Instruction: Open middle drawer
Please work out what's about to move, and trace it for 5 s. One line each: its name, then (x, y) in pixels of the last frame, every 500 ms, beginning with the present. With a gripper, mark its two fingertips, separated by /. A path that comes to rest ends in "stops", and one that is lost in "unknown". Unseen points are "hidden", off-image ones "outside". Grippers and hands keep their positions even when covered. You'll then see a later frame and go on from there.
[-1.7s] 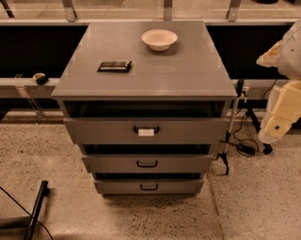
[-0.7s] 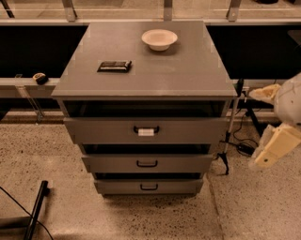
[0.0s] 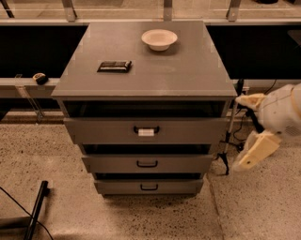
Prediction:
robot gripper: (236, 99)/(234, 169) (221, 115)/(220, 181) (206, 130)/(206, 194) (200, 132)/(205, 194) (184, 140)/(199, 196) (183, 142)/(198, 197) (183, 144)/(198, 198) (181, 151)/(194, 200) (180, 151)/(192, 197) (180, 150)/(189, 194) (180, 147)/(188, 188)

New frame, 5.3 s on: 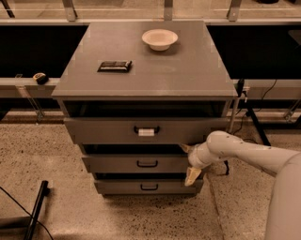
gray drawer with black handle: (147, 160) (147, 160) (147, 160) (147, 160) (147, 161) (147, 162) (147, 167) (147, 171) stops
robot gripper: (180, 145)/(186, 185) (177, 145)/(183, 185) (175, 151)/(180, 182) (175, 152)/(179, 182) (174, 153)/(178, 181) (174, 156)/(177, 182) (173, 166)/(176, 187) (171, 162)/(178, 202) (171, 160)/(179, 208) (172, 163)/(179, 210) (171, 171)/(179, 216)

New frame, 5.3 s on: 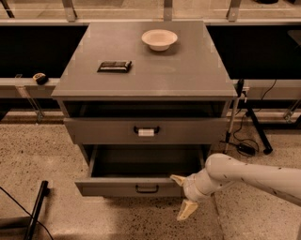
gray drawer with black handle: (147, 172) (147, 176) (147, 179) (147, 182) stops
robot gripper: (171, 176)/(178, 219) (170, 180)/(178, 221) (169, 184)/(179, 223) (168, 186)/(177, 221) (167, 185)/(174, 210) (166, 184)/(170, 199) (168, 186)/(170, 193) (171, 187)/(172, 190) (173, 187)/(174, 190) (174, 191)/(175, 193) (175, 195)/(176, 197)

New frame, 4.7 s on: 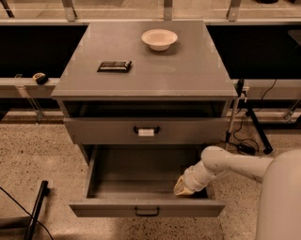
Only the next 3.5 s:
gray drawer with black handle: (147, 182) (147, 184) (147, 186) (147, 187) (147, 189) stops
robot gripper: (174, 192)/(176, 194) (175, 196)/(177, 198) (176, 200)/(178, 203) (176, 204)/(178, 206) (174, 207)/(175, 209) (175, 209)/(177, 212) (179, 209)/(181, 212) (182, 206)/(183, 210)

